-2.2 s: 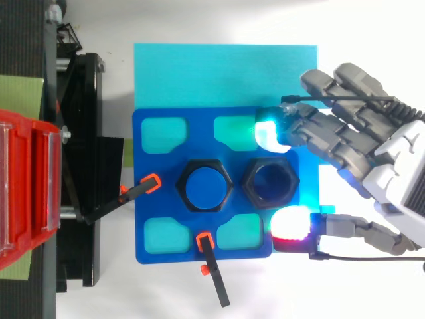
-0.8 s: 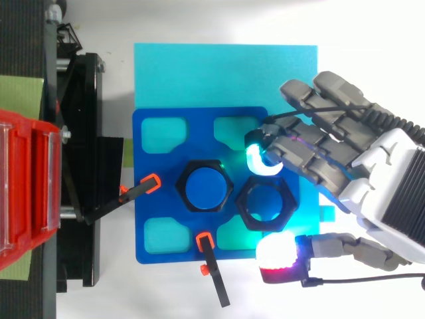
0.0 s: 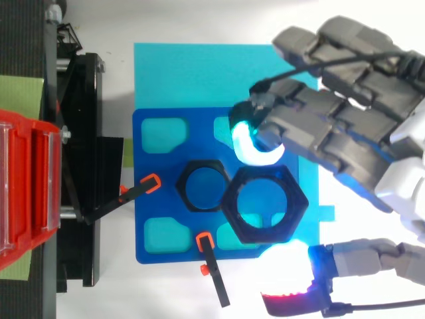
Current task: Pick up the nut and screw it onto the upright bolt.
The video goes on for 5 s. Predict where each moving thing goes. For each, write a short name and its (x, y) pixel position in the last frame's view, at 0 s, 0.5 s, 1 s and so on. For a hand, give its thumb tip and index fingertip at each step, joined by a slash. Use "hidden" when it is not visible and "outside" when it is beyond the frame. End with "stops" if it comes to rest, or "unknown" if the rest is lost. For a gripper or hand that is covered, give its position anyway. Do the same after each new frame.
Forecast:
black hex nut: (264, 204) (196, 197) (199, 173) (195, 175) (194, 179) (191, 188) (191, 196) (197, 198) (195, 198) (196, 199) (199, 199)
five-fingered robot hand: (278, 261)/(256, 152) (212, 252)/(183, 146) (216, 224)/(184, 126) (215, 225)/(180, 128) (214, 228)/(179, 133) (211, 235)/(175, 145) (211, 240)/(172, 156) (214, 242)/(175, 160) (214, 242)/(173, 159) (215, 244)/(172, 161) (220, 243)/(177, 161)

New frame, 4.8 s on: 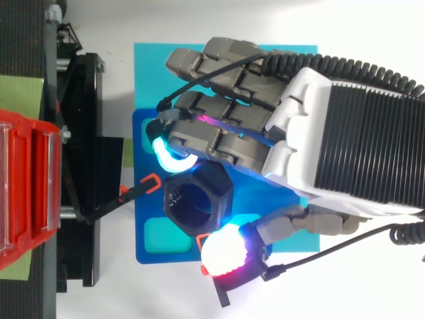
black hex nut: (197, 200) (201, 197) (203, 189) stops
five-fingered robot hand: (218, 246)/(174, 162) (222, 239)/(181, 158) (225, 231)/(188, 150) (226, 232)/(188, 151) (226, 233)/(188, 152) (225, 232)/(187, 154) (225, 232)/(185, 155) (226, 231)/(184, 152) (230, 225)/(173, 134) (232, 225)/(161, 128) (218, 259)/(145, 147)

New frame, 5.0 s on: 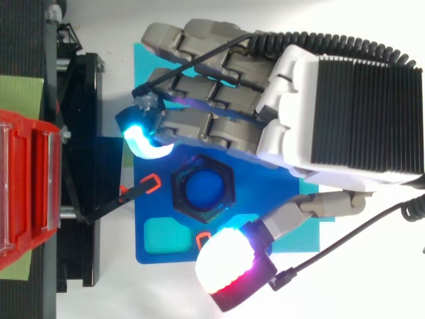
five-fingered robot hand: (218, 259)/(145, 147) (212, 300)/(149, 193) (216, 302)/(155, 200) (223, 279)/(161, 188) (230, 246)/(173, 165) (236, 216)/(194, 148) (241, 205)/(214, 143) (236, 227)/(167, 136) (240, 258)/(163, 176) (243, 290)/(159, 216) (247, 301)/(158, 233)

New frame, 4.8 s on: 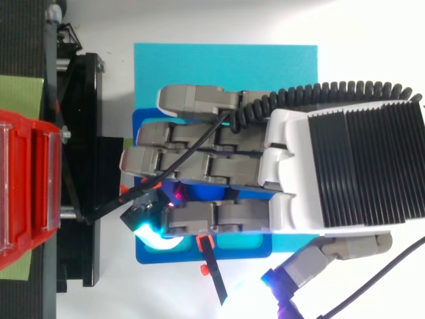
five-fingered robot hand: (245, 308)/(157, 240) (250, 290)/(160, 223) (254, 271)/(164, 207) (259, 250)/(173, 189) (268, 222)/(207, 164) (274, 212)/(208, 153) (268, 216)/(182, 156) (225, 241)/(135, 180) (230, 253)/(159, 195) (239, 222)/(186, 167) (249, 190)/(214, 140)

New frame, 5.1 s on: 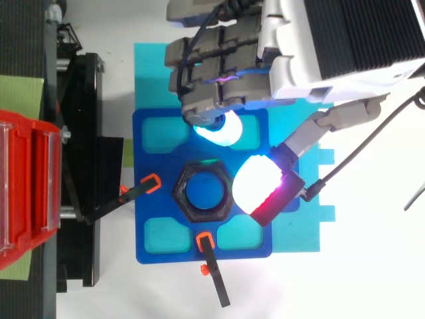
five-fingered robot hand: (251, 184)/(219, 134) (245, 214)/(171, 158) (241, 237)/(145, 178) (240, 242)/(156, 185) (241, 231)/(170, 177) (243, 220)/(180, 167) (247, 205)/(201, 153) (245, 207)/(195, 155) (240, 222)/(166, 167) (234, 237)/(137, 180) (233, 229)/(150, 176)

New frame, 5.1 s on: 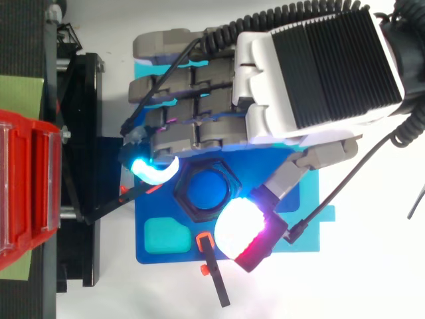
five-fingered robot hand: (234, 227)/(153, 175) (240, 211)/(179, 161) (243, 195)/(193, 147) (246, 186)/(179, 132) (242, 210)/(151, 147) (237, 245)/(149, 183) (238, 248)/(164, 187) (242, 231)/(175, 172) (251, 199)/(210, 150) (258, 187)/(214, 136) (258, 191)/(168, 133)

